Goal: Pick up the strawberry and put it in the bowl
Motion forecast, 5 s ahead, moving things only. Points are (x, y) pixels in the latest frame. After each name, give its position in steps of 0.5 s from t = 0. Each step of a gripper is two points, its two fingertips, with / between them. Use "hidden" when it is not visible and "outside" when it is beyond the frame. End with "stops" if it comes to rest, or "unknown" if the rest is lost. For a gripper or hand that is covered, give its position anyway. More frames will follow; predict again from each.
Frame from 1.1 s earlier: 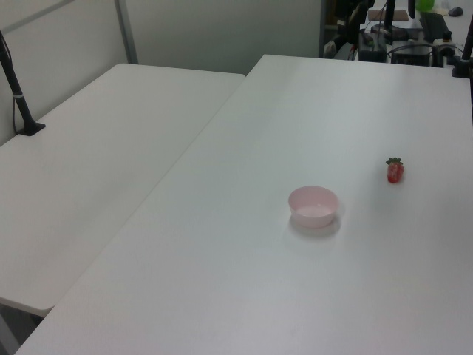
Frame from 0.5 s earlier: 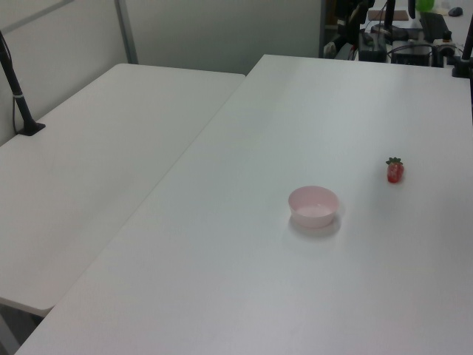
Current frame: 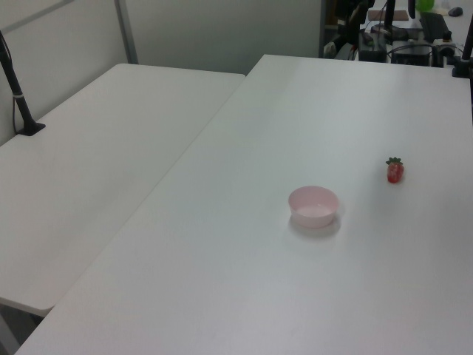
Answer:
red strawberry: (395, 171) (395, 171) (395, 171) (395, 171) (397, 172) (397, 172) (386, 159) (345, 148) (320, 185) (316, 206) (313, 206)
gripper: (360, 24)/(342, 35) (379, 46)/(381, 60) (402, 105)/(407, 120) (400, 145)/(397, 163) (395, 165)/(390, 184) (394, 168)/(391, 182) (385, 153)/(381, 167) (340, 139)/(331, 151) (320, 177)/(308, 189) (319, 177)/(302, 194) (332, 106)/(310, 119)

